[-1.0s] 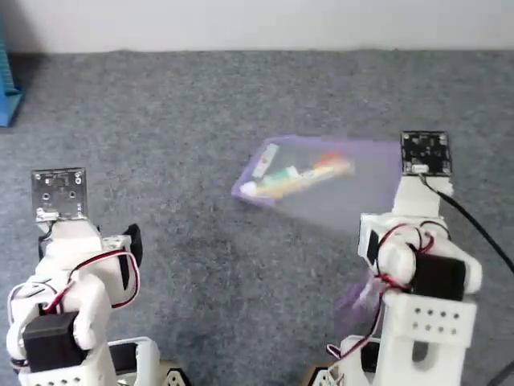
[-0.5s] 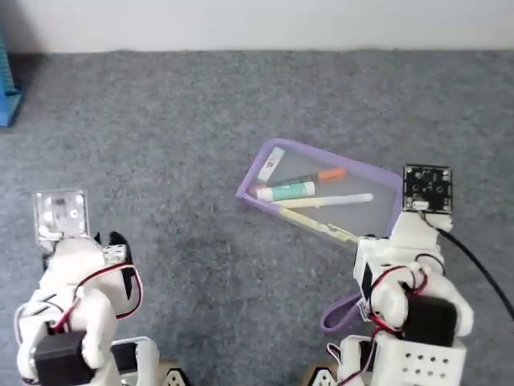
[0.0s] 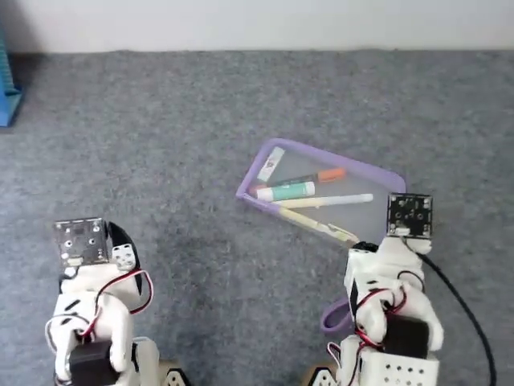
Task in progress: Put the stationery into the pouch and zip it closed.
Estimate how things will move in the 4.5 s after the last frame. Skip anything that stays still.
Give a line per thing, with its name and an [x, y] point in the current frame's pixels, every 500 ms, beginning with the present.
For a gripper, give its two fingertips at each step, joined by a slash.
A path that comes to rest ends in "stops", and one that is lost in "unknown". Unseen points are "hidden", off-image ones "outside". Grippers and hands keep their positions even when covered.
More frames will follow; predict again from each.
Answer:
left gripper: [102, 224]/[110, 222] [139, 235]/[146, 233] [145, 240]/[152, 240] [148, 261]/[155, 260] stops
right gripper: [359, 243]/[374, 244] [333, 259]/[345, 258] [331, 264]/[341, 263] [331, 280]/[341, 279] stops

